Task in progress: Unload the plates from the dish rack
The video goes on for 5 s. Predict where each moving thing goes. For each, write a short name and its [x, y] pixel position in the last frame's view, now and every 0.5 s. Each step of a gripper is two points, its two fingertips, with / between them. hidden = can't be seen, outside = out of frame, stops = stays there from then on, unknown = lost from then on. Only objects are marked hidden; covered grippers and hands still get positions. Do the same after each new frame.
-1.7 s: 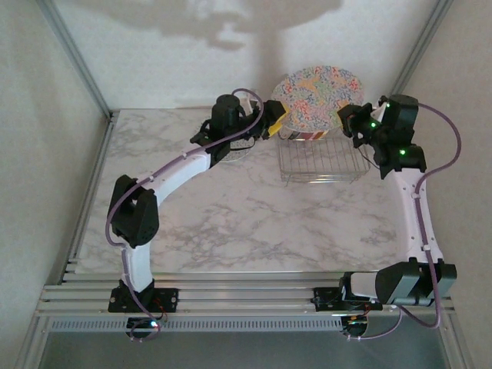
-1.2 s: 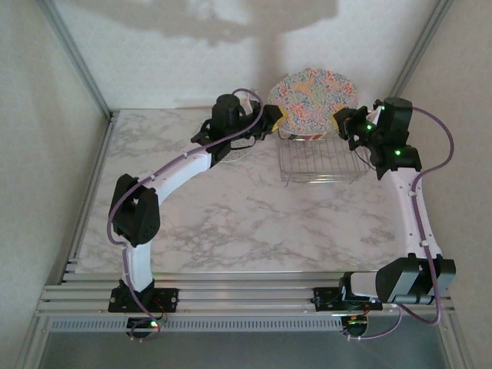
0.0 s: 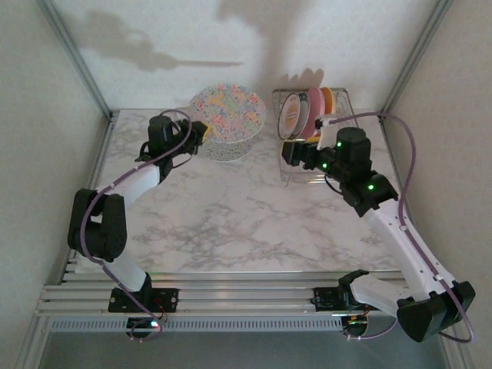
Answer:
multicolored floral plate: [228, 113] [222, 130] [220, 137] [221, 136] stops
robot's left gripper: [209, 128]/[209, 127] [203, 147]/[203, 146] [204, 153]/[205, 152] [206, 151]/[206, 150] [208, 149]/[208, 148] [208, 147]/[210, 141] [207, 148]/[211, 138] [205, 153]/[211, 142] [202, 154]/[208, 143] [198, 154]/[206, 142] [199, 144]/[208, 130]
robot's right gripper: [285, 143]/[307, 140] [269, 152]/[290, 146] [268, 151]/[290, 144] [267, 152]/[288, 145] [267, 152]/[288, 146] [267, 152]/[288, 146] [266, 152]/[288, 146] [266, 153]/[287, 147] [266, 153]/[288, 147] [281, 142]/[304, 140] [332, 116]/[348, 123]

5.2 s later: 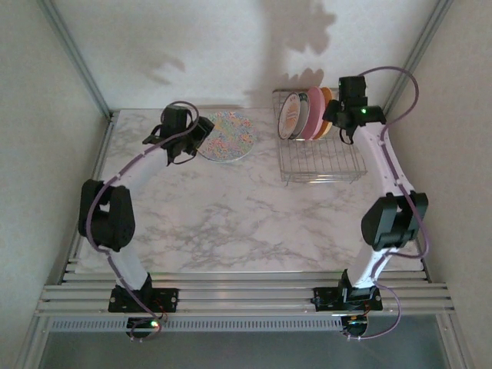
orange plate: [323, 114] [323, 114] [323, 114] [323, 114] [323, 114] [323, 114] [322, 112] [322, 111] [322, 109] [323, 106] [326, 103]
robot's left gripper: [202, 142]/[211, 128] [207, 141]/[217, 130] [206, 136]/[215, 126] [205, 132]/[214, 123] [203, 126]/[212, 118] [203, 126]/[212, 117] [203, 126]/[212, 117] [202, 125]/[211, 117] [202, 125]/[211, 116] [200, 119]/[208, 112] [200, 117]/[207, 109]
robot's right gripper: [333, 113]/[348, 119] [328, 111]/[339, 114] [328, 108]/[336, 109] [331, 107]/[338, 109] [330, 110]/[336, 111] [334, 111]/[337, 111] [335, 108]/[337, 108] [338, 106]/[340, 106] [340, 103]/[341, 103] [342, 101]/[343, 101] [346, 98]/[347, 97]

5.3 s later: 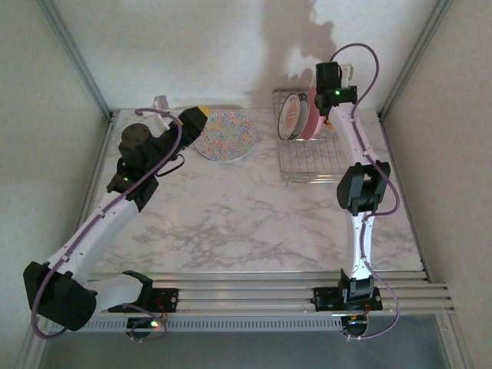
orange plate: [329, 101] [345, 101] [351, 117] [332, 126] [308, 132] [300, 131] [281, 148] [260, 169] [238, 191] [236, 194] [236, 195]
robot's left gripper: [200, 118]/[207, 110] [205, 119]/[212, 111] [237, 121]/[248, 114] [266, 139]/[280, 133] [271, 145]/[283, 140] [272, 138]/[273, 138] [228, 159]/[228, 158] [213, 198]/[213, 198] [214, 198]/[215, 197] [214, 203]/[215, 202] [211, 205]/[218, 200]
robot's right gripper: [351, 97]/[353, 97] [369, 97]/[370, 97] [380, 121]/[382, 122] [356, 150]/[357, 151] [329, 147]/[330, 148] [321, 145]/[322, 146] [286, 137]/[304, 139] [260, 169]/[279, 155] [258, 173]/[276, 157] [257, 173]/[276, 157] [279, 136]/[306, 127]

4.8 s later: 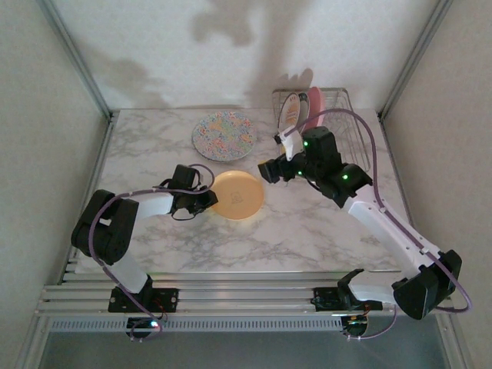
pink plate: [312, 114] [312, 114] [312, 114] [312, 114] [312, 114] [311, 114] [311, 114] [309, 112] [308, 108] [312, 101] hidden
robot's left gripper: [213, 203]/[216, 201] [206, 204]/[219, 197] [194, 163]/[212, 153] [203, 123]/[215, 114] [204, 123]/[214, 114] [202, 121]/[211, 113] [202, 123]/[211, 114] [203, 123]/[211, 114] [204, 124]/[213, 115] [204, 124]/[213, 115] [210, 120]/[219, 111]
robot's right gripper: [261, 164]/[283, 149] [307, 104]/[333, 103] [311, 101]/[330, 101] [316, 106]/[330, 105] [320, 109]/[329, 109] [320, 112]/[327, 112] [323, 111]/[326, 111] [321, 108]/[324, 108] [323, 104]/[325, 103] [332, 92]/[335, 92] [353, 88]/[356, 88]

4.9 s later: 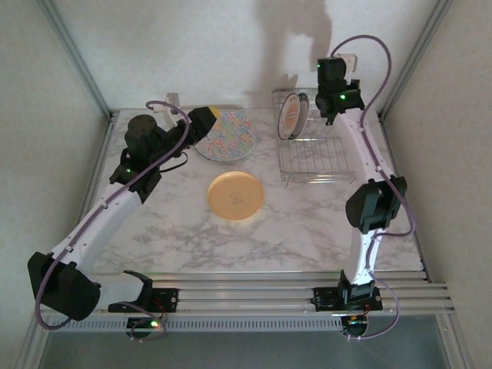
pink plate: hidden [346, 102] [313, 120] [291, 121] [288, 122] [254, 165] [234, 191] [235, 193] stops
robot's left gripper: [209, 121]/[218, 112] [244, 118]/[255, 109] [260, 134]/[273, 126] [264, 135]/[269, 132] [260, 133]/[261, 133] [219, 167]/[219, 166] [211, 197]/[211, 196] [210, 199]/[211, 199] [210, 201]/[211, 200] [211, 199]/[214, 198] [206, 198]/[216, 193]
robot's right gripper: [350, 87]/[353, 87] [360, 113]/[364, 114] [329, 132]/[332, 134] [309, 132]/[311, 134] [303, 132]/[309, 137] [276, 148]/[293, 148] [269, 163]/[284, 159] [264, 164]/[279, 159] [261, 170]/[277, 164] stops

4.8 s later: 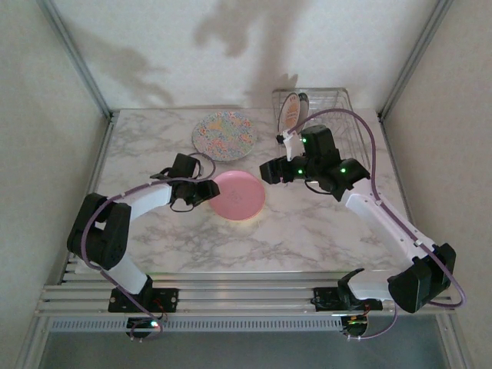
white plate with dark green rim: [299, 116] [299, 116] [299, 116] [299, 116] [299, 116] [299, 116] [299, 116] [300, 116] [301, 110] [303, 105] [321, 96]
robot's left gripper: [208, 198]/[217, 193] [203, 194]/[215, 188] [204, 139]/[214, 131] [216, 114]/[225, 107] [221, 119]/[233, 114] [221, 121]/[234, 116] [221, 121]/[234, 116] [222, 121]/[234, 117] [222, 121]/[235, 117] [222, 121]/[235, 117] [227, 122]/[241, 117]
robot's right gripper: [261, 170]/[276, 163] [270, 159]/[289, 154] [304, 113]/[317, 113] [307, 106]/[314, 107] [307, 110]/[312, 111] [306, 112]/[310, 112] [305, 114]/[308, 115] [308, 114]/[309, 114] [307, 113]/[307, 113] [310, 103]/[311, 103] [326, 89]/[327, 89]

